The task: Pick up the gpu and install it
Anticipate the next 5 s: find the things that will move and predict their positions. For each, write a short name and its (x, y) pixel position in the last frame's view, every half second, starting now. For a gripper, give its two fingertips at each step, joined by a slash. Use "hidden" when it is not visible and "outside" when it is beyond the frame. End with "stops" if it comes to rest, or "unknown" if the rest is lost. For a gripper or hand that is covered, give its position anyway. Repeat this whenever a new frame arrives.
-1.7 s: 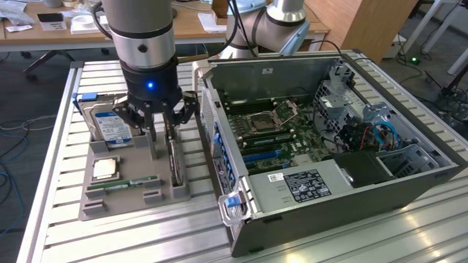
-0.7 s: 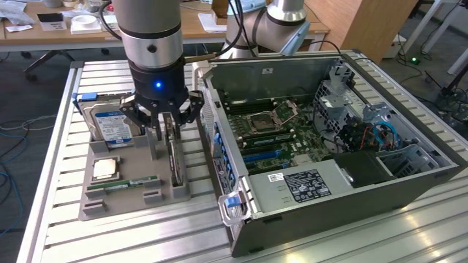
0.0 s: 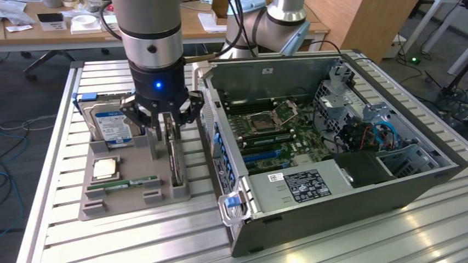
gripper: (177, 136)/(160, 137) (177, 137)/(161, 139) (177, 139)/(161, 140) (177, 139)/(161, 140) (177, 140)/(161, 141) (178, 141)/(161, 142) (178, 141)/(161, 142) (178, 141)/(161, 142) (178, 142)/(161, 143) (178, 148)/(162, 150) (178, 149)/(163, 151)

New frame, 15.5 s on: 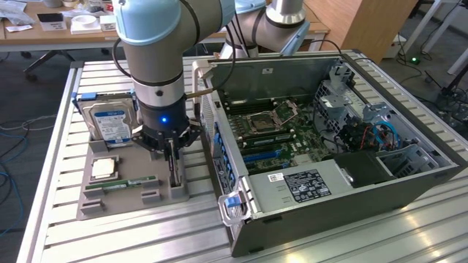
graphics card: (172, 156) (172, 155) (172, 155) (172, 155) (172, 154) (172, 152) (171, 150) (171, 149) (170, 147) (170, 145) (169, 143)
gripper: (175, 157)/(167, 158) (175, 157)/(167, 158) (175, 157)/(167, 158) (175, 156)/(167, 157) (175, 155)/(167, 156) (175, 153)/(167, 154) (175, 151)/(167, 152) (175, 149)/(166, 150) (174, 147)/(166, 148) (174, 145)/(166, 146) (174, 143)/(165, 144)

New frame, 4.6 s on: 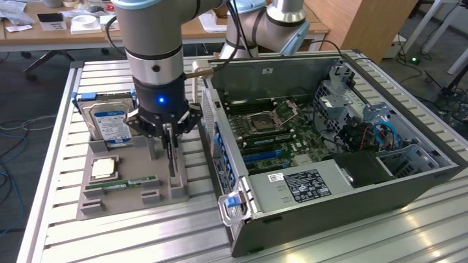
graphics card: (170, 145) (169, 142) (169, 140) (169, 139) (169, 137) (169, 136) (169, 135) (168, 133) stops
gripper: (174, 145)/(166, 146) (174, 142)/(165, 143) (174, 140)/(165, 141) (173, 138)/(165, 139) (173, 136)/(165, 137) (173, 135)/(164, 136) (173, 133)/(164, 134) (173, 131)/(164, 132) (172, 130)/(164, 131) stops

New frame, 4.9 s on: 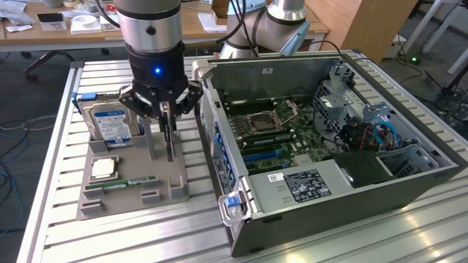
graphics card: (168, 130) (168, 129) (167, 128) (167, 127) (167, 124) (167, 122) (166, 119) (166, 116) (166, 111) (165, 106) (165, 100)
gripper: (172, 128)/(163, 129) (172, 127)/(163, 128) (172, 126)/(163, 127) (172, 125)/(163, 126) (172, 125)/(163, 126) (172, 123)/(163, 124) (171, 119)/(162, 120) (171, 114)/(161, 115) (170, 108)/(160, 109) (170, 102)/(160, 103) (169, 96)/(159, 97)

